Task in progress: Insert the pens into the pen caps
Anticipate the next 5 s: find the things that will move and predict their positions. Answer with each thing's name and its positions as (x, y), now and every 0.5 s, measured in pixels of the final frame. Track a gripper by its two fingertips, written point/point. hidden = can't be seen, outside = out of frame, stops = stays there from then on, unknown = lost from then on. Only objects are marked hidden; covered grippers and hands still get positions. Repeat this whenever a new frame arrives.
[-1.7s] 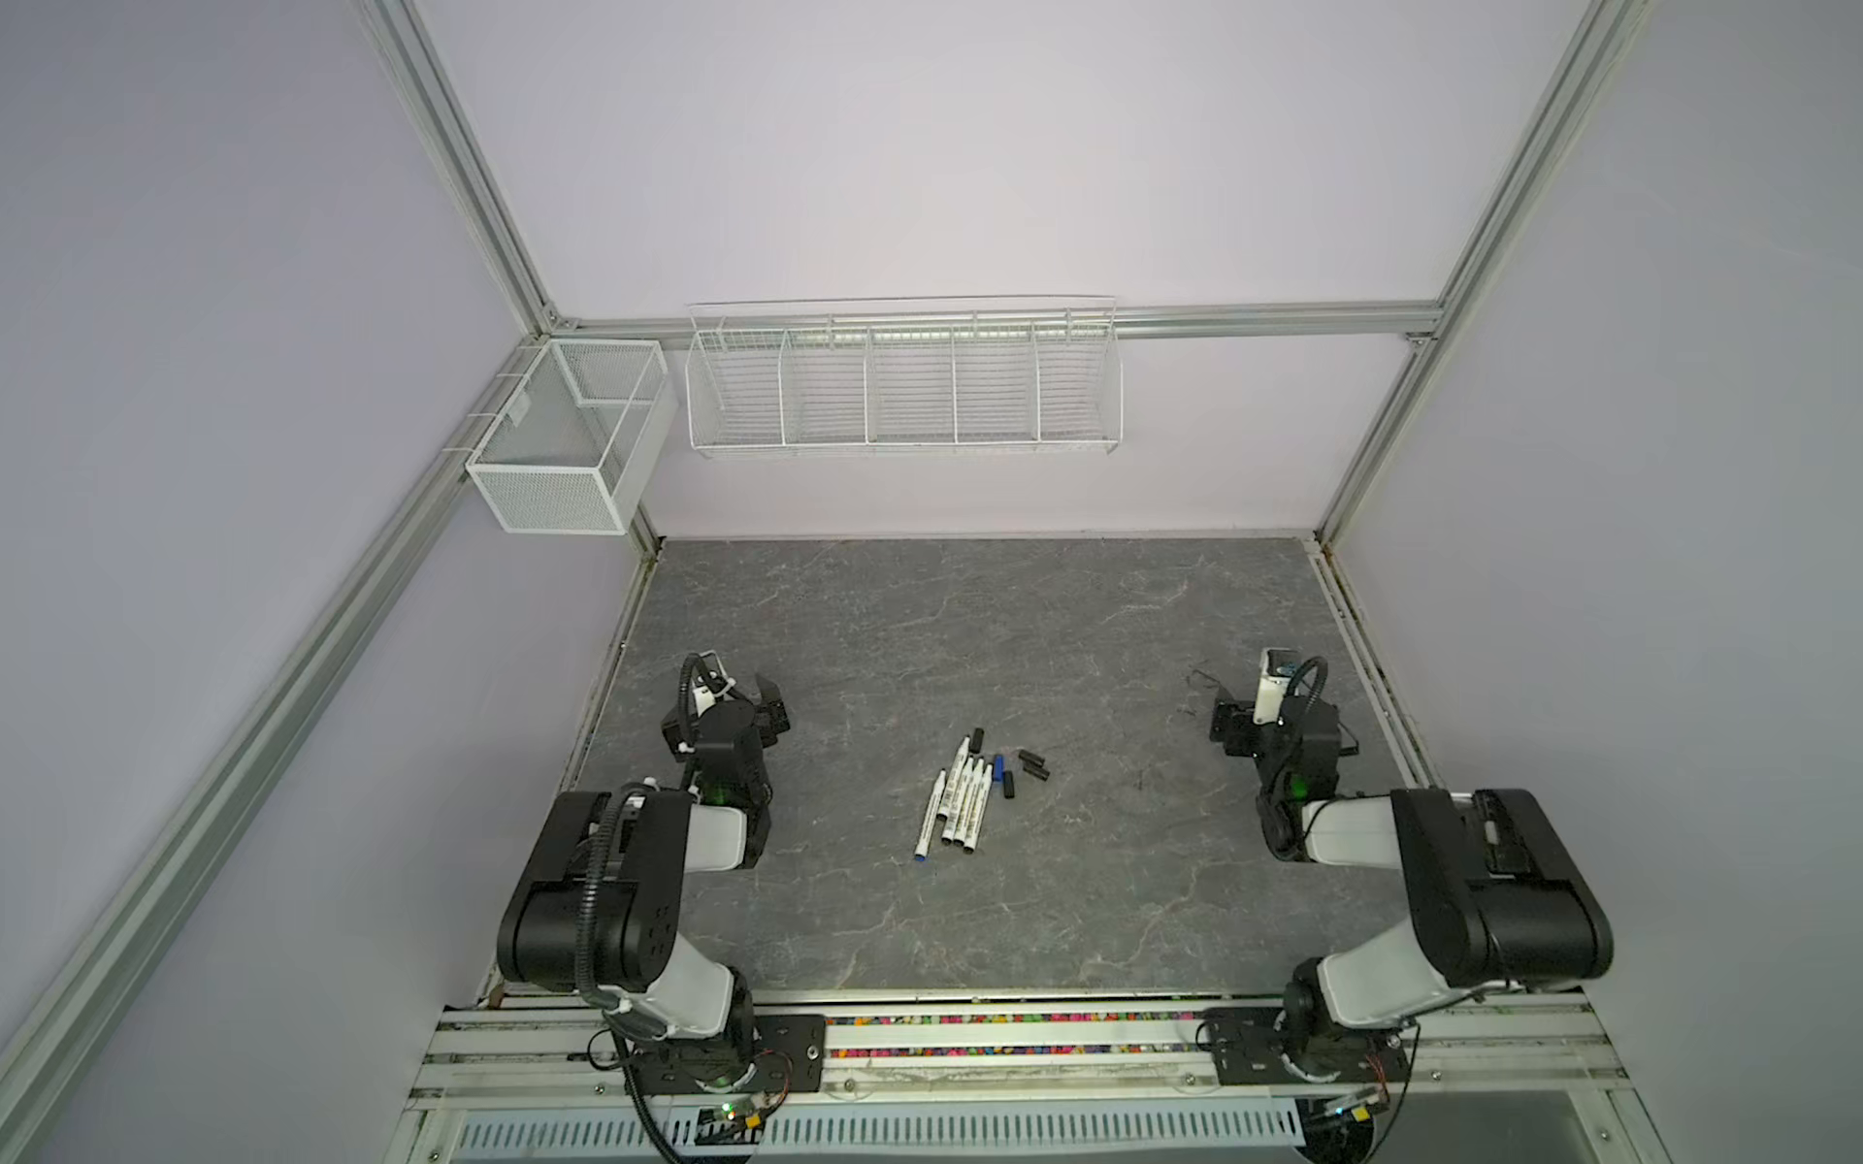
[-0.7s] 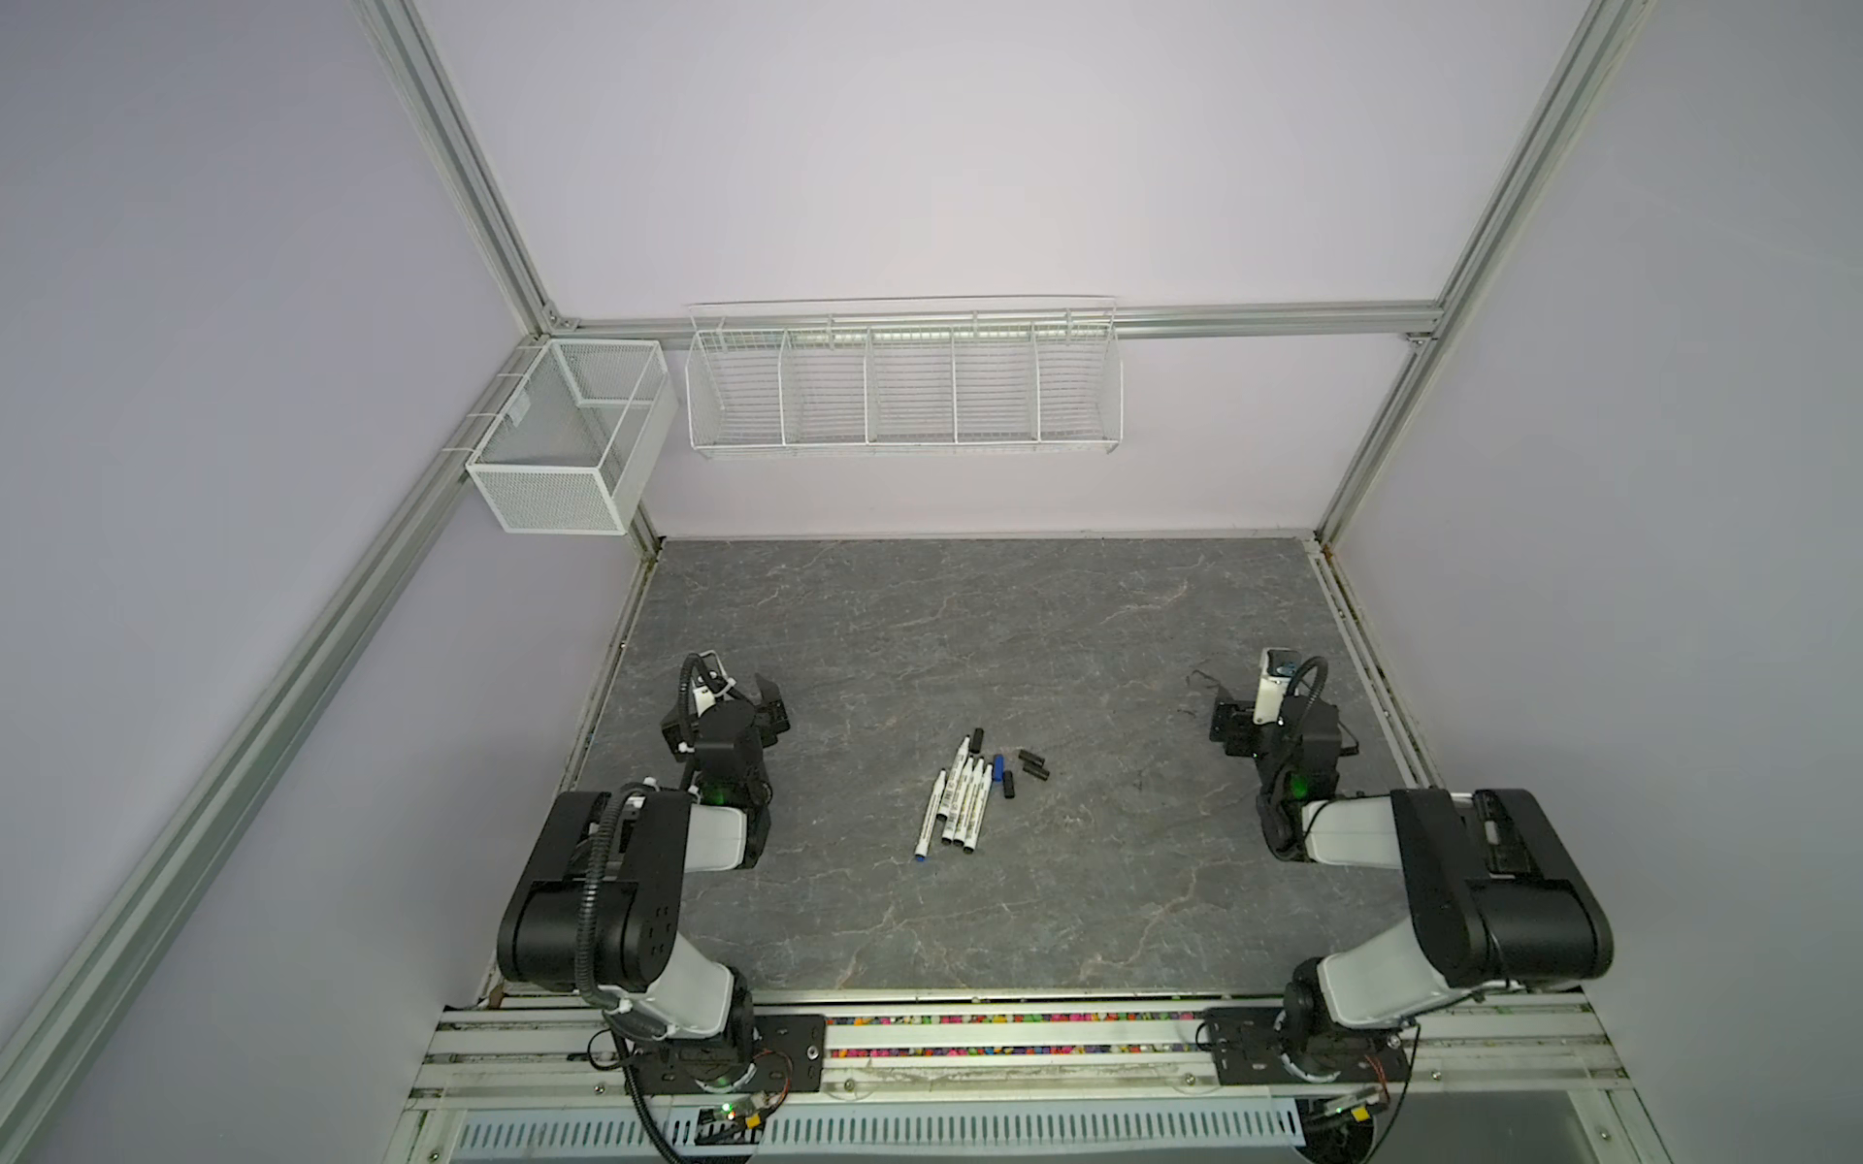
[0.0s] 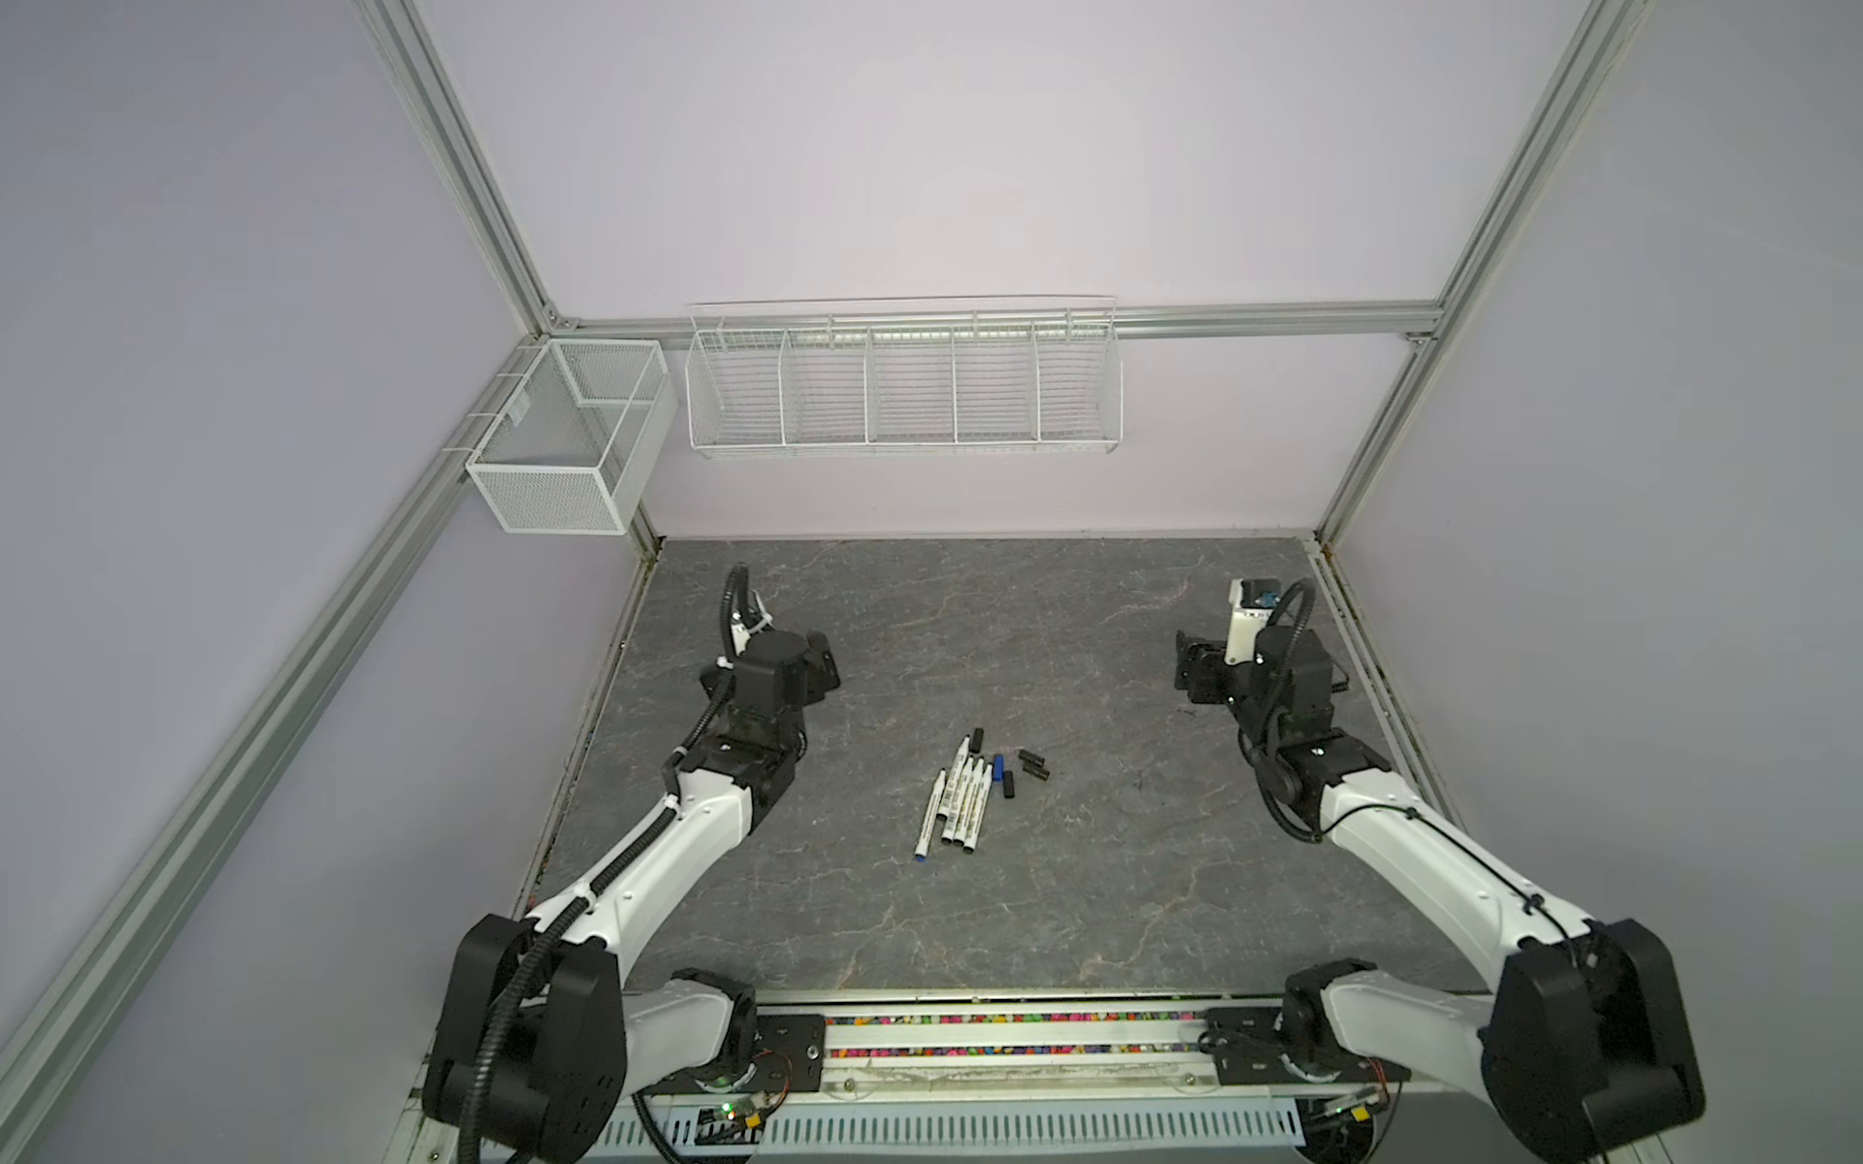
white marker with blue tip: (931, 812) (931, 812) (931, 812) (933, 805) (941, 777) (943, 705) (956, 685) (961, 687) stops
robot's left gripper: (734, 660)/(809, 638) (839, 789)/(915, 792) (879, 813)/(934, 823) (888, 824)/(919, 830) (897, 817)/(901, 818) (939, 723)/(943, 723) (954, 714)/(958, 715) (965, 723)/(969, 724) (950, 710)/(981, 715) (961, 692)/(983, 694) (979, 691)/(986, 693)
robot's right gripper: (1181, 632)/(1236, 635) (1161, 644)/(1212, 654) (1156, 655)/(1203, 666) (1154, 656)/(1200, 668) (1126, 665)/(1171, 674) (978, 679)/(1008, 670) (950, 675)/(968, 668) stops

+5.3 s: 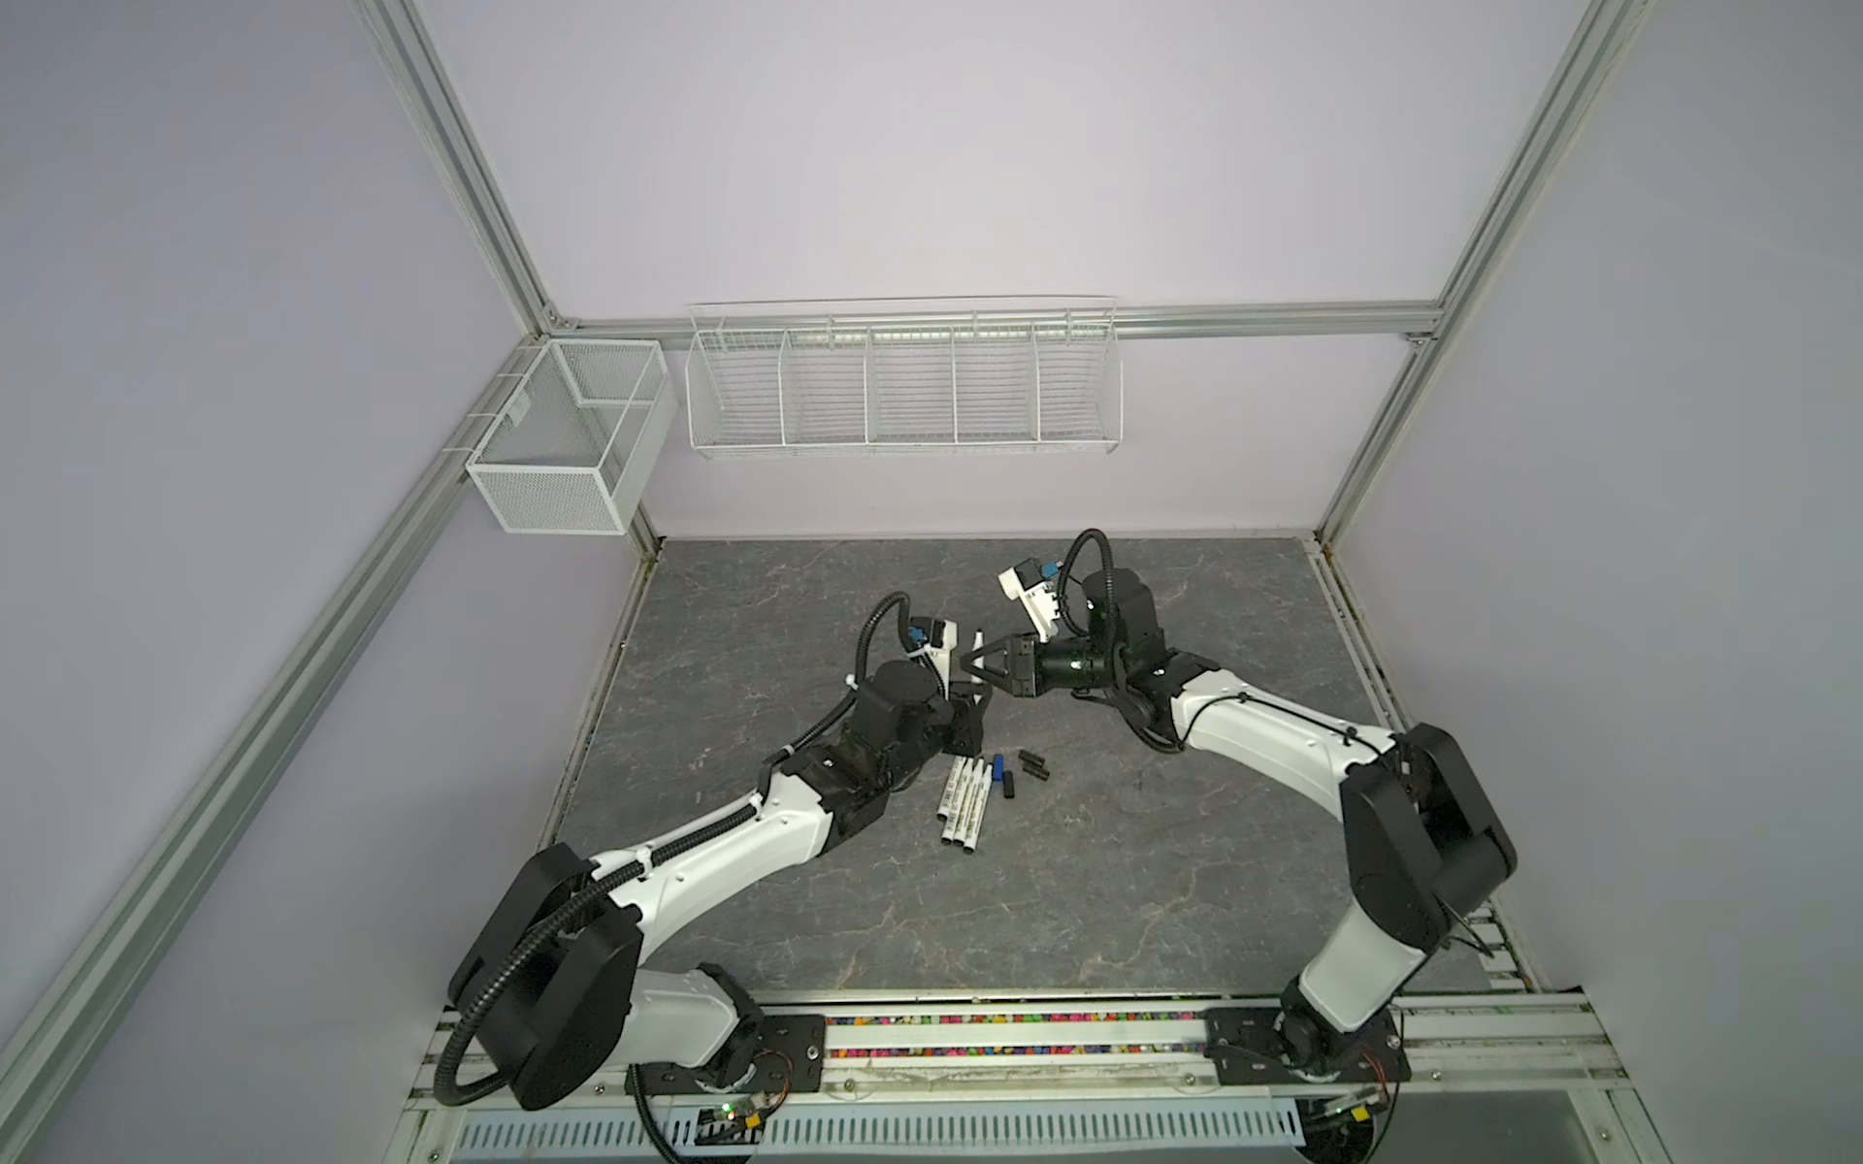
white marker with blue tip: (975, 681) (975, 681) (946, 681) hidden hidden hidden hidden (914, 707) (967, 719) (993, 707) (993, 707)
blue pen cap: (998, 768) (998, 768) (998, 768) (998, 768) (998, 768) hidden hidden hidden (1028, 637) (998, 652) (999, 652)
robot's left gripper: (975, 689)/(989, 691) (981, 690)/(987, 691) (944, 691)/(951, 691) (881, 703)/(888, 701) (876, 708)/(883, 705) (877, 709)/(884, 707) (880, 711)/(886, 709) (900, 713)/(906, 712) (970, 728)/(976, 729) (995, 725)/(1001, 727) (996, 723)/(1001, 725)
robot's right gripper: (962, 661)/(966, 660) (963, 661)/(967, 660) (973, 667)/(992, 663) (987, 741)/(1009, 732) (992, 773)/(1013, 760) (990, 766)/(1010, 753) (995, 764)/(1011, 754) (993, 757)/(1000, 752) (1016, 622)/(1022, 620) (989, 634)/(994, 632) (989, 637)/(994, 636)

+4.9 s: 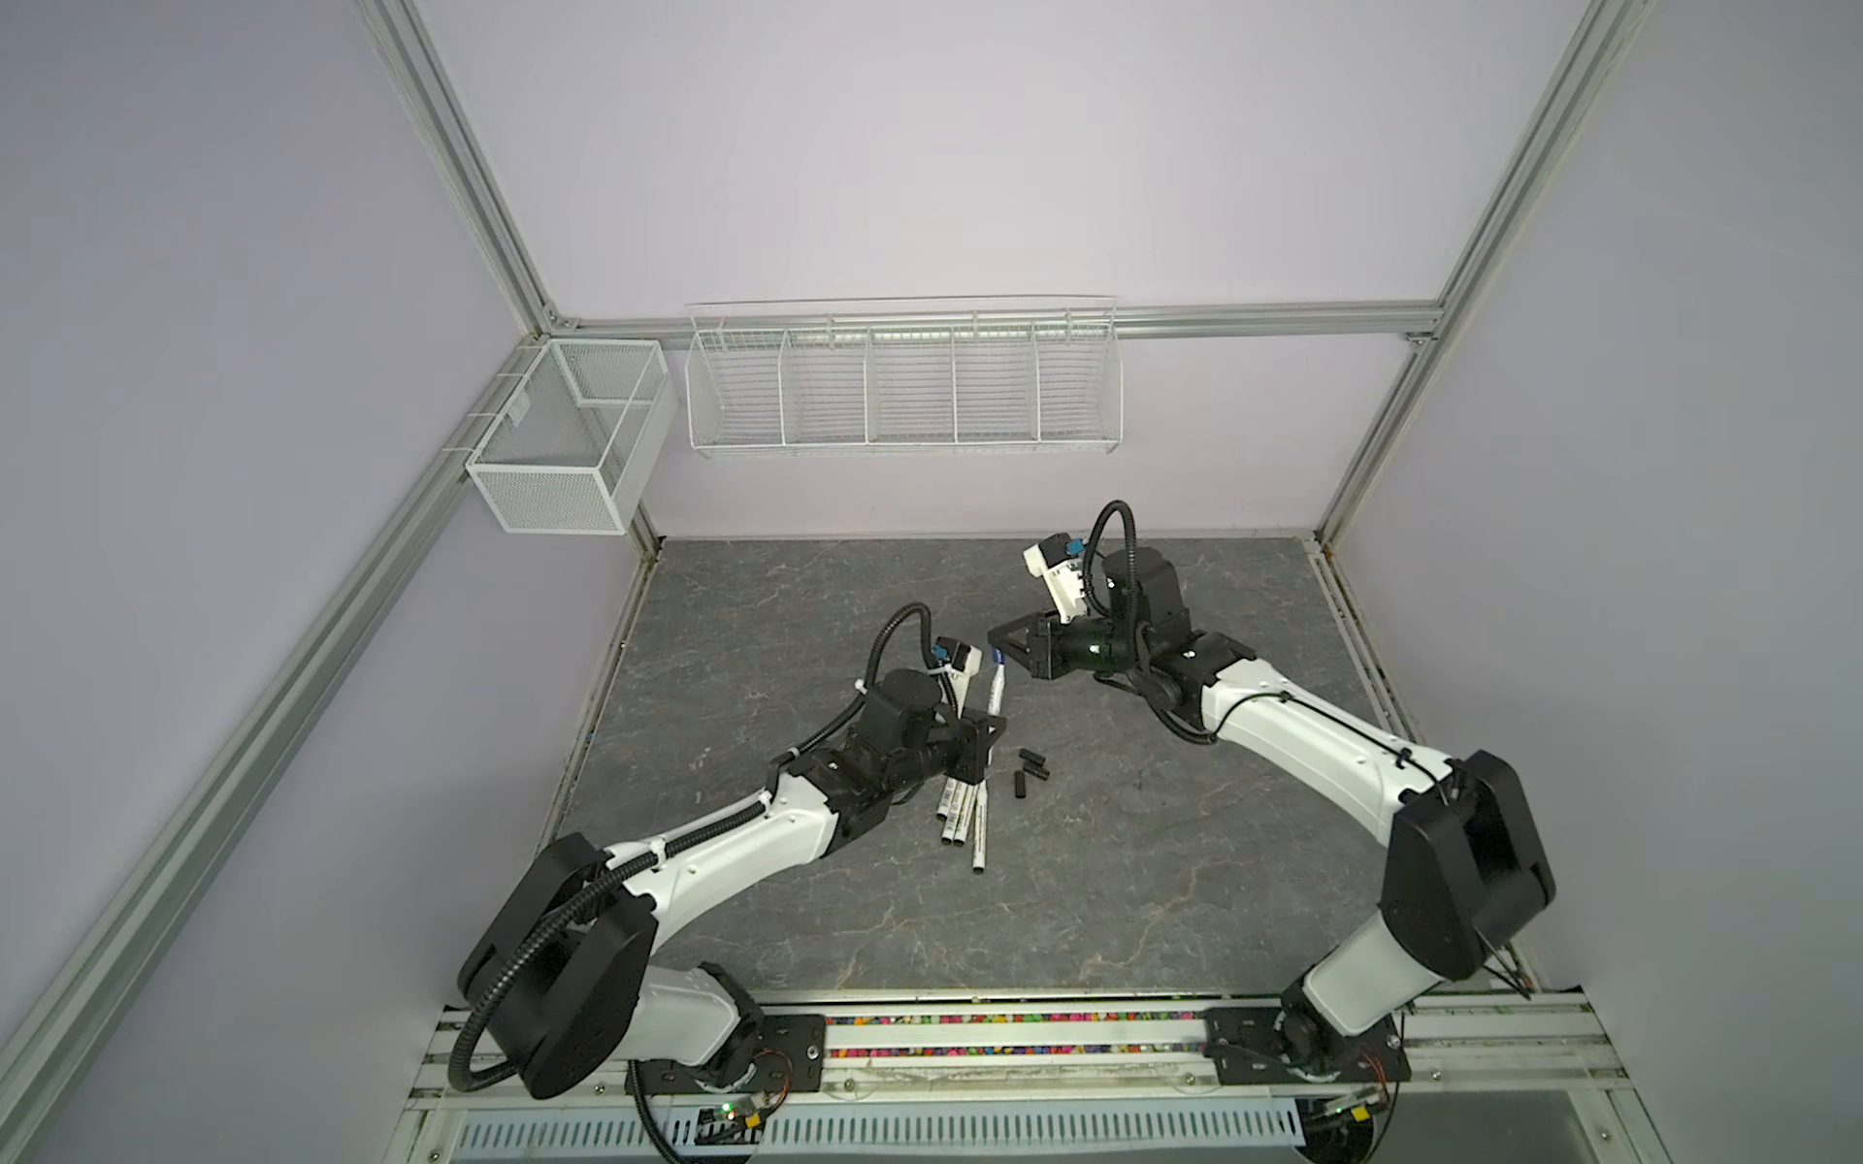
robot's left gripper: (995, 723)/(1001, 725) (998, 723)/(1004, 725) (999, 723)/(1005, 725) (999, 723)/(1005, 725) (999, 723)/(1006, 725) (999, 724)/(1006, 726) (1000, 724)/(1006, 726) (1007, 696)/(1013, 698) (1009, 694)/(1015, 696) (988, 674)/(994, 677) (1001, 697)/(1007, 699)
robot's right gripper: (990, 636)/(995, 634) (991, 637)/(996, 636) (997, 633)/(1002, 632) (996, 634)/(1001, 633) (999, 633)/(1004, 632) (996, 632)/(1001, 631) (999, 641)/(1004, 640) (1004, 630)/(1008, 628) (1007, 640)/(1011, 636) (1016, 651)/(1032, 642) (1003, 620)/(1019, 614)

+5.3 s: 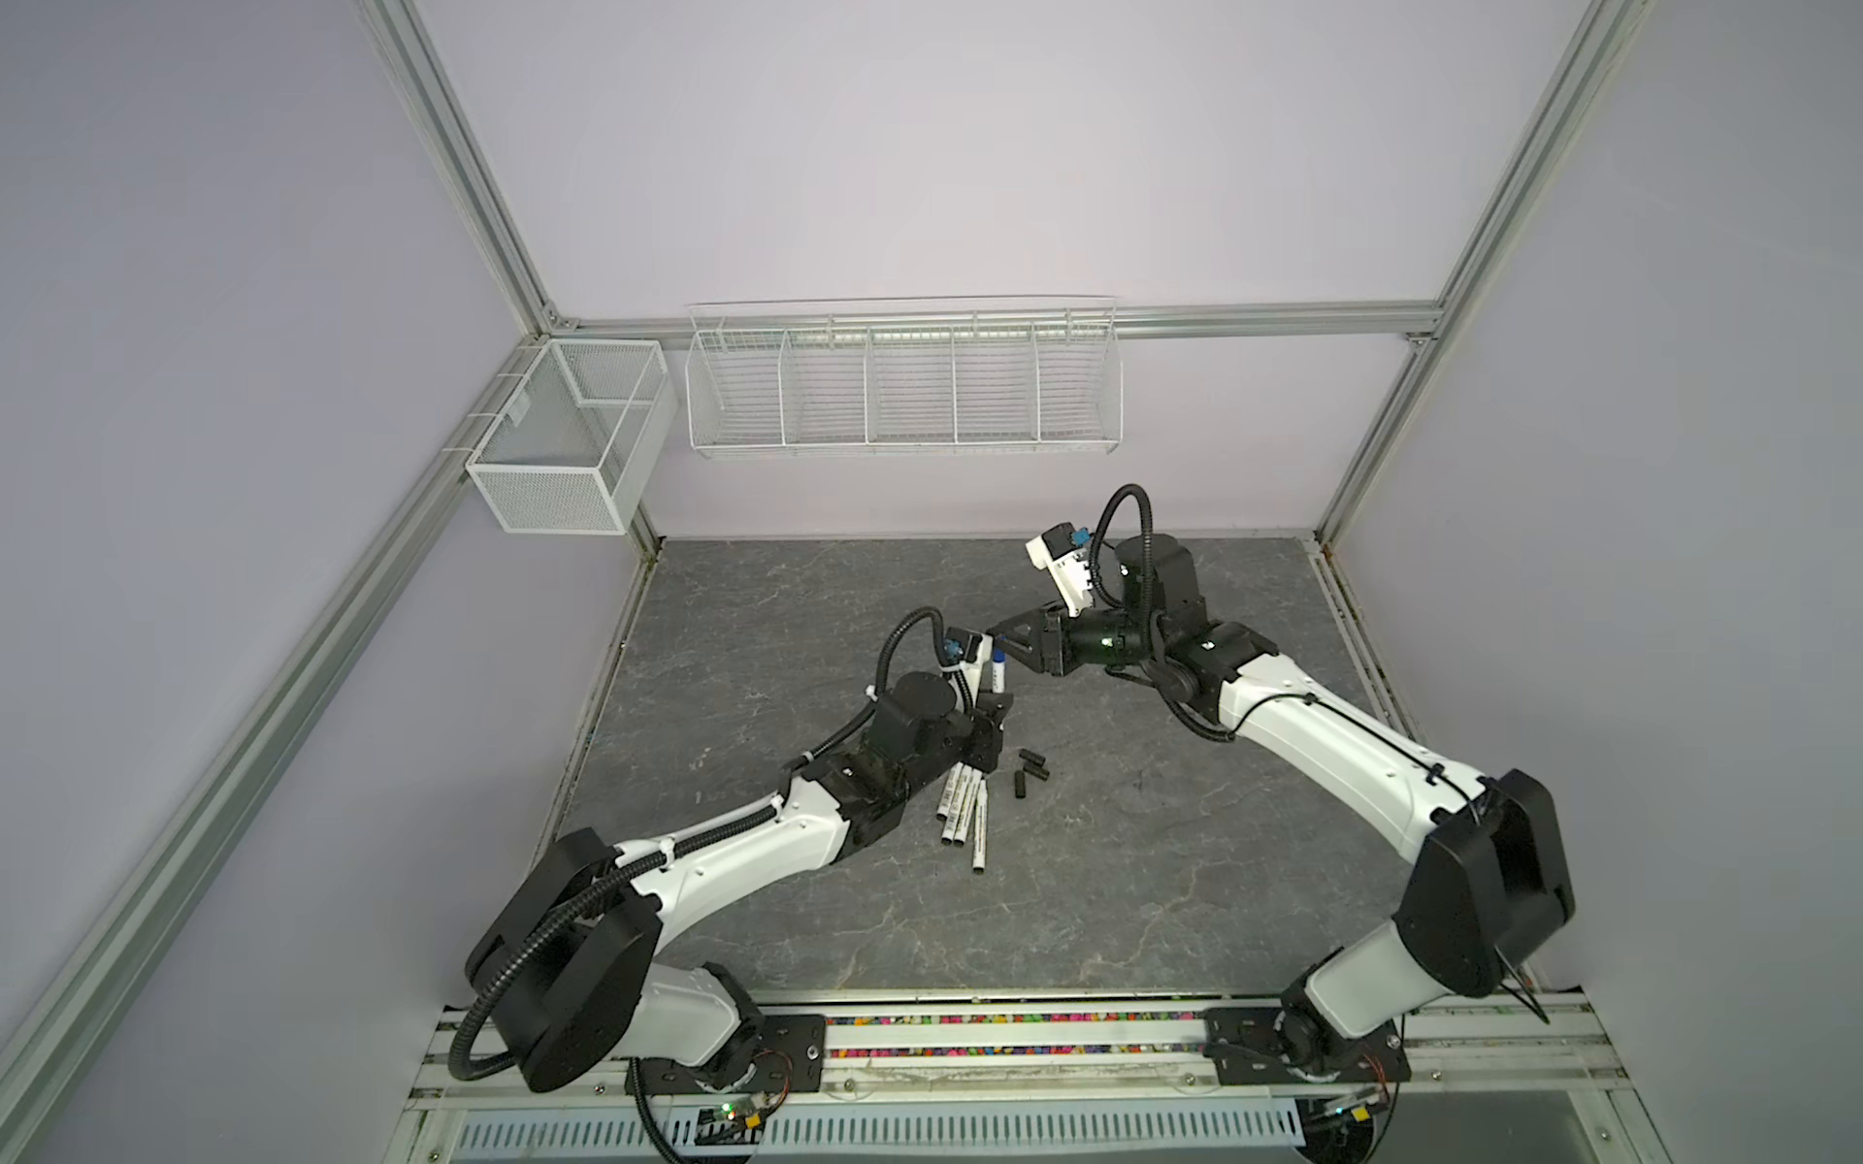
white marker with blue tip: (996, 701) (996, 701) (991, 705) (987, 708) (988, 708) (981, 713) (974, 716) (965, 721) (952, 726) (924, 634) (920, 582)
blue pen cap: (998, 655) (1000, 655) (998, 659) (998, 665) (999, 666) (987, 669) (980, 675) (971, 680) (960, 685) (915, 595) (901, 542)
robot's left gripper: (1002, 697)/(1008, 699) (1000, 698)/(1007, 700) (995, 704)/(1001, 707) (990, 706)/(996, 708) (992, 708)/(997, 710) (984, 709)/(990, 711) (972, 712)/(979, 714) (968, 712)/(975, 715) (955, 715)/(961, 717) (946, 709)/(951, 711) (925, 573)/(931, 574)
robot's right gripper: (987, 634)/(1001, 628) (991, 634)/(995, 632) (994, 647)/(998, 644) (1011, 648)/(1015, 646) (1002, 651)/(1006, 649) (993, 656)/(998, 653) (973, 668)/(977, 664) (971, 669)/(975, 665) (962, 676)/(966, 672) (962, 682)/(965, 679) (1032, 746)/(1033, 746)

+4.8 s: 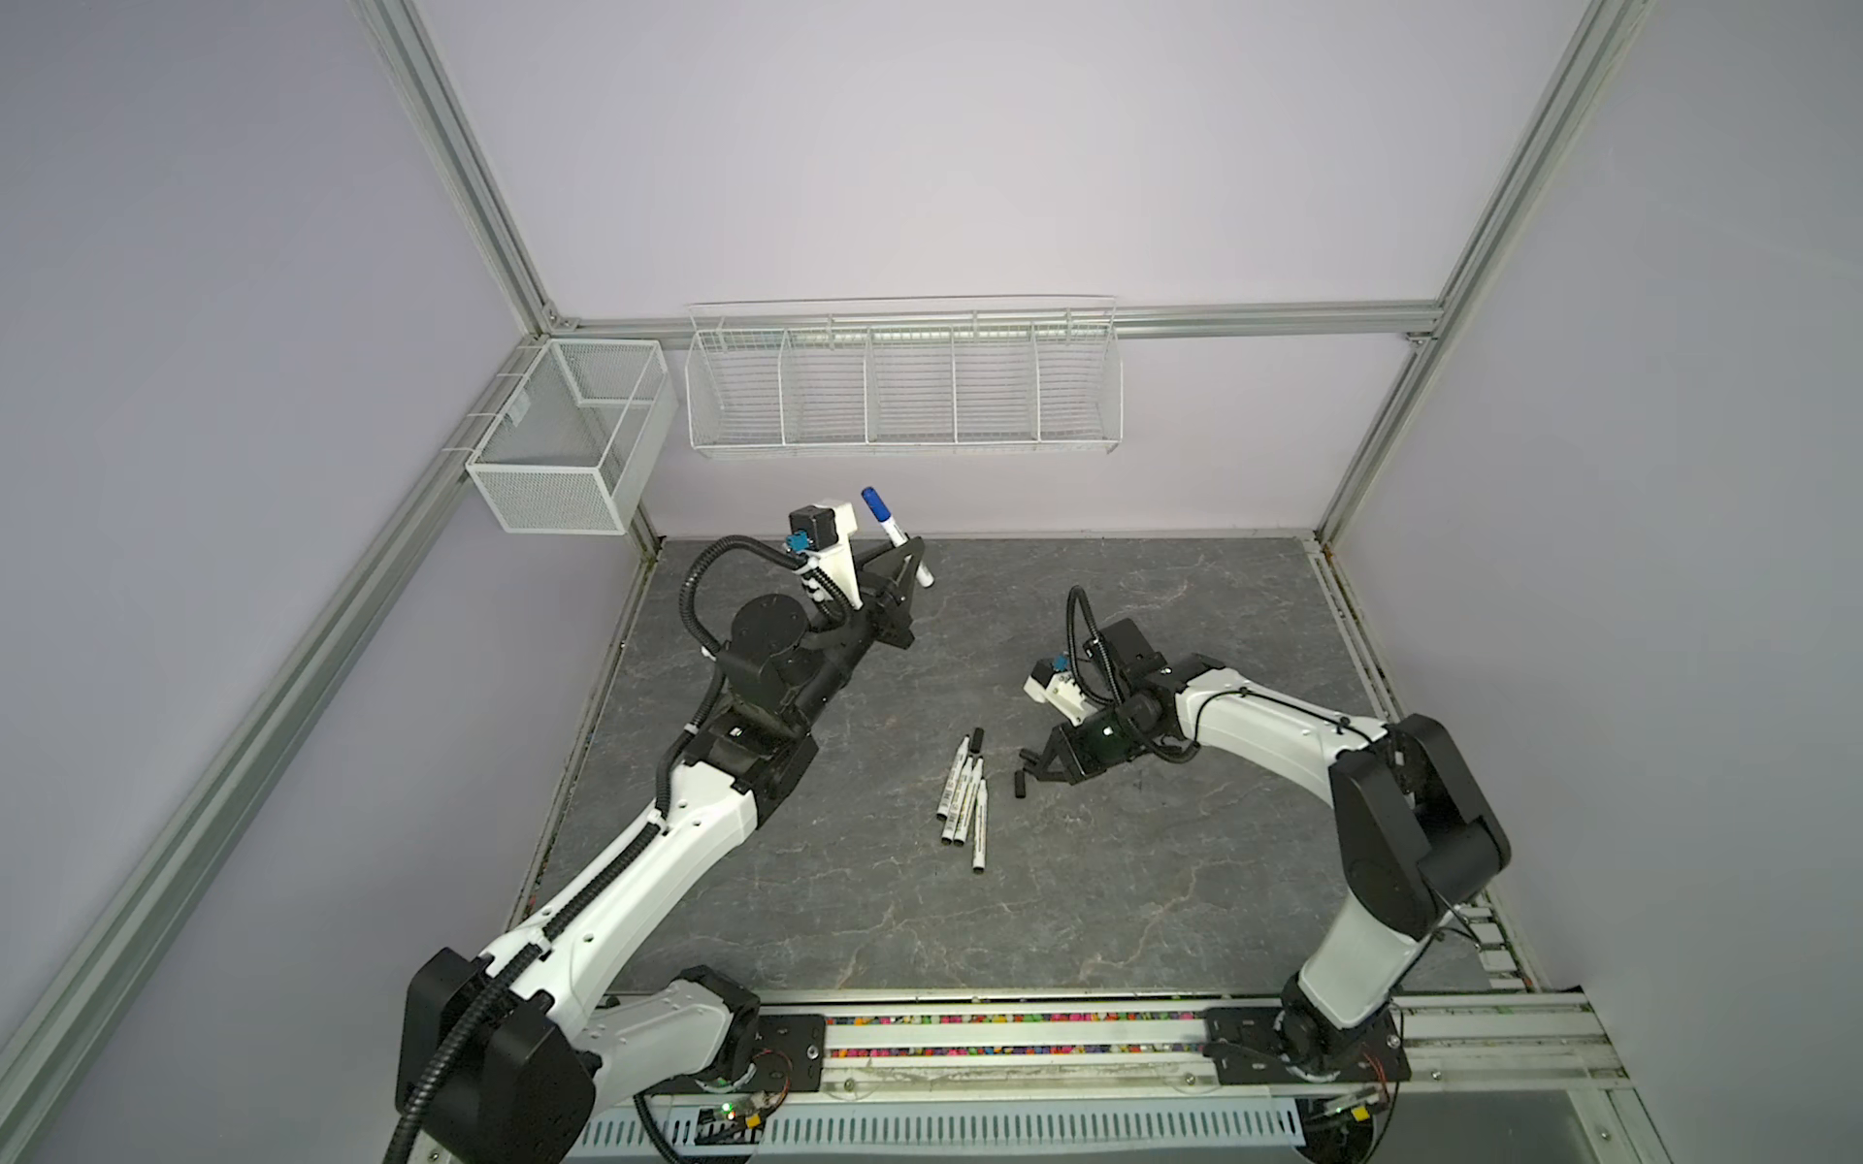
white marker with blue tip: (902, 541) (946, 643) (946, 681) (943, 693) (948, 693) (958, 696) (960, 700) (961, 701) (961, 701) (949, 687) (949, 687)
blue pen cap: (876, 503) (937, 599) (946, 640) (943, 652) (946, 652) hidden (943, 666) (943, 666) (943, 666) (934, 655) (934, 652)
white marker with black tip: (952, 780) (952, 780) (952, 780) (952, 780) (951, 779) (949, 777) (949, 777) (957, 772) (958, 764) (946, 762) (968, 719)
black pen cap: (975, 739) (975, 739) (975, 739) (975, 739) (975, 740) (982, 742) (1008, 740) stops
robot's left gripper: (911, 544)/(918, 545) (950, 648)/(956, 648) (923, 692)/(956, 690) (917, 707)/(953, 704) (922, 707)/(958, 703) (923, 694)/(960, 692) (910, 733)/(952, 736) (916, 788)/(951, 793) (916, 789)/(944, 794) (931, 799)/(935, 799) (958, 754)/(963, 754)
robot's right gripper: (1036, 777)/(1038, 776) (1043, 713)/(1045, 712) (1046, 713)/(1048, 712) (1005, 681)/(1023, 681) (935, 663)/(950, 665) (941, 674)/(951, 676) (958, 664)/(973, 670) (1002, 681)/(1017, 684) (1007, 689)/(1023, 692) (1013, 686)/(1029, 689) (993, 695)/(1008, 695)

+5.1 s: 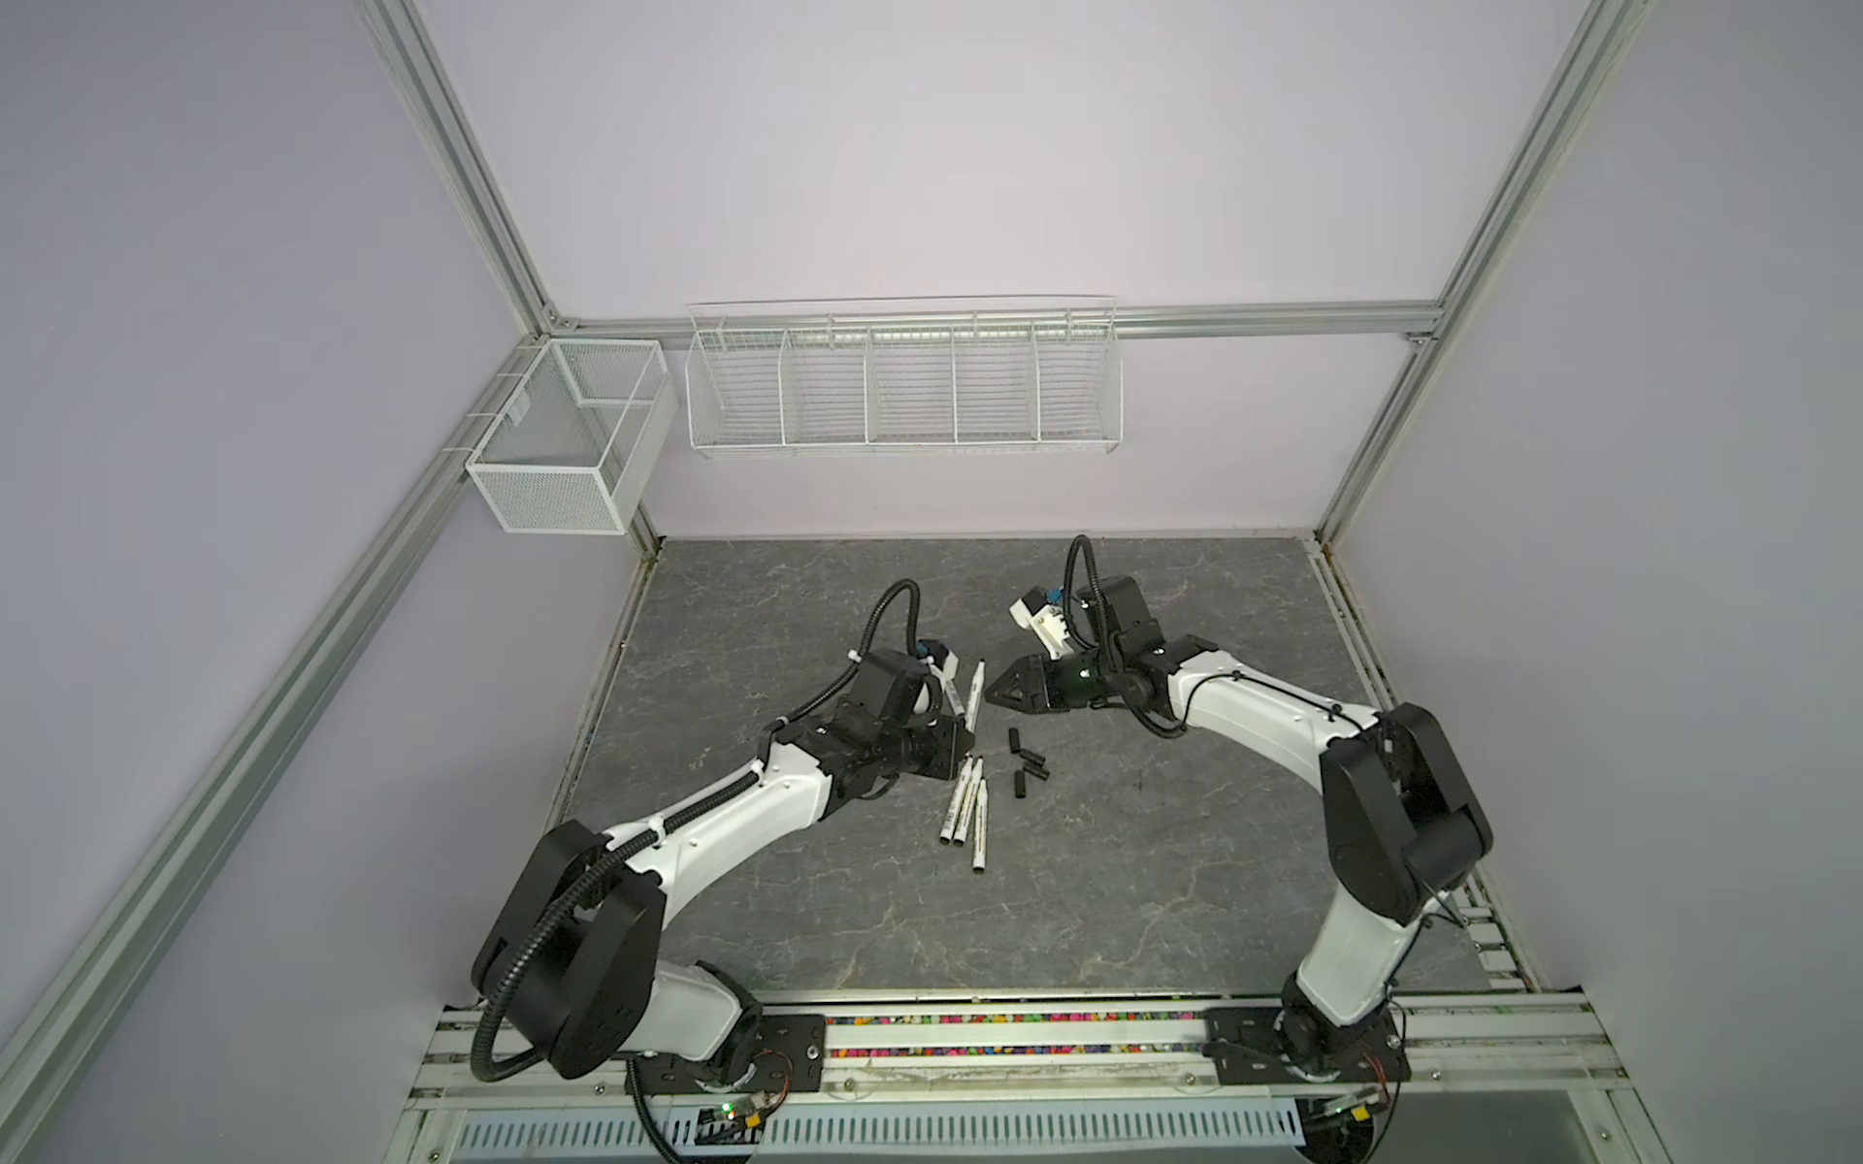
white marker with black tip: (972, 710) (983, 698) (978, 692) (979, 690) (968, 687) (929, 683) (931, 694) (937, 701) (967, 714) (993, 718) (993, 716)
black pen cap: (1013, 739) (1013, 739) (1013, 739) (1013, 739) (1013, 739) (1013, 739) (1012, 739) (1016, 718) (1032, 646) (1001, 648) (1001, 658)
robot's left gripper: (965, 742)/(969, 743) (980, 728)/(984, 729) (969, 719)/(997, 723) (978, 705)/(999, 709) (987, 703)/(992, 704) (941, 711)/(947, 711) (934, 713)/(940, 712) (939, 719)/(945, 718) (974, 731)/(980, 732) (997, 732)/(1002, 733) (997, 732)/(1002, 733)
robot's right gripper: (986, 695)/(1001, 695) (977, 680)/(985, 680) (972, 677)/(976, 678) (974, 678)/(978, 679) (976, 679)/(985, 680) (995, 731)/(1018, 727) (1006, 745)/(1030, 734) (1005, 736)/(1011, 732) (1022, 628)/(1027, 628) (994, 639)/(999, 640) (994, 652)/(998, 653)

